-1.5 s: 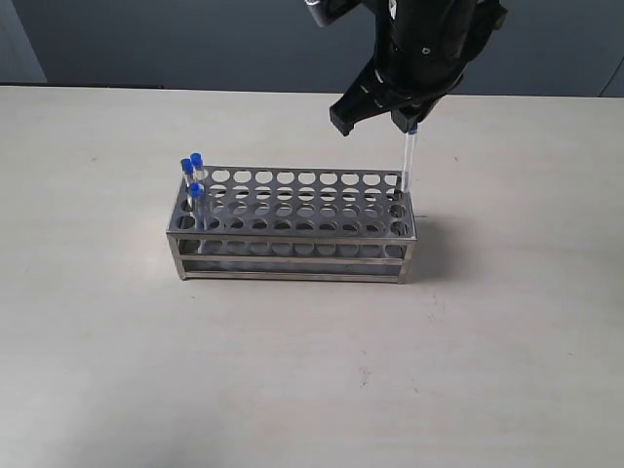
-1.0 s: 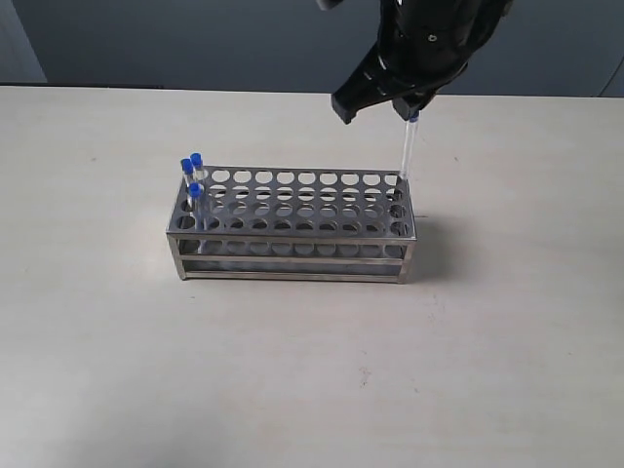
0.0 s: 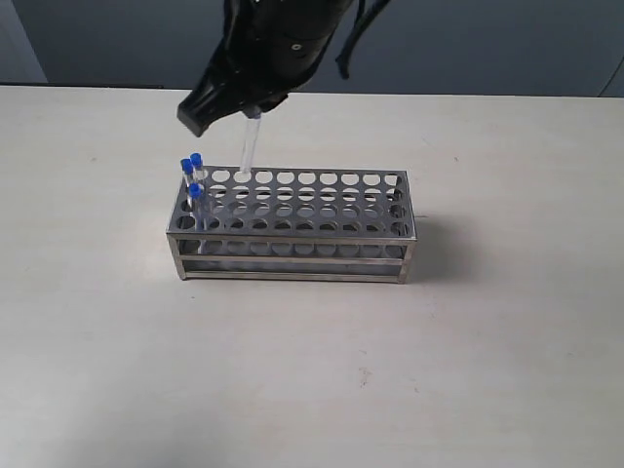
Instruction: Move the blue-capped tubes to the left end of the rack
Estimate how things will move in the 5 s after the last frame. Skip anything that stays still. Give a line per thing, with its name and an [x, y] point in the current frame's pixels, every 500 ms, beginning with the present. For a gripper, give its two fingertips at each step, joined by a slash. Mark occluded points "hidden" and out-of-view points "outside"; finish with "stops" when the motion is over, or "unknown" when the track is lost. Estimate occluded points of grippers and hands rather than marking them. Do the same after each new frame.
blue-capped clear test tube: [250, 144] [225, 162] [200, 181] [175, 199] [174, 199] [176, 197] [175, 188] [168, 185] [171, 198] [174, 202] [177, 207]
robot's right gripper: [237, 109]/[246, 101] [175, 134]/[185, 125] [169, 165]/[179, 156] [143, 169]/[152, 161] [131, 171]/[141, 163] [127, 162]/[137, 154] [126, 146]/[136, 138] [120, 139]/[130, 131] [128, 163]/[138, 156] [136, 176]/[145, 168] [139, 168]/[149, 161]

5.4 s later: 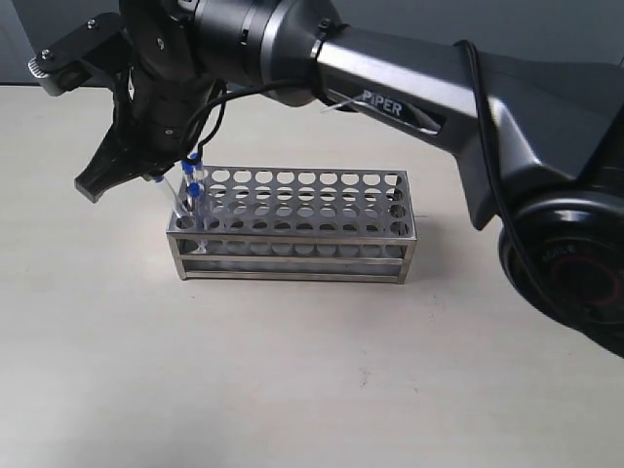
blue-capped clear test tube: [179, 211] [175, 196] [179, 201] [184, 210] [186, 222] [186, 230] [188, 237] stops
robot's right gripper: [138, 173]/[147, 166] [136, 151]/[146, 144] [145, 162]/[155, 155] [151, 162]/[161, 155] [160, 189]/[170, 182] [158, 209]/[168, 202] [164, 226]/[173, 219] [160, 247]/[189, 224] [155, 253]/[199, 220] [167, 205]/[211, 171] [210, 23]/[239, 3]

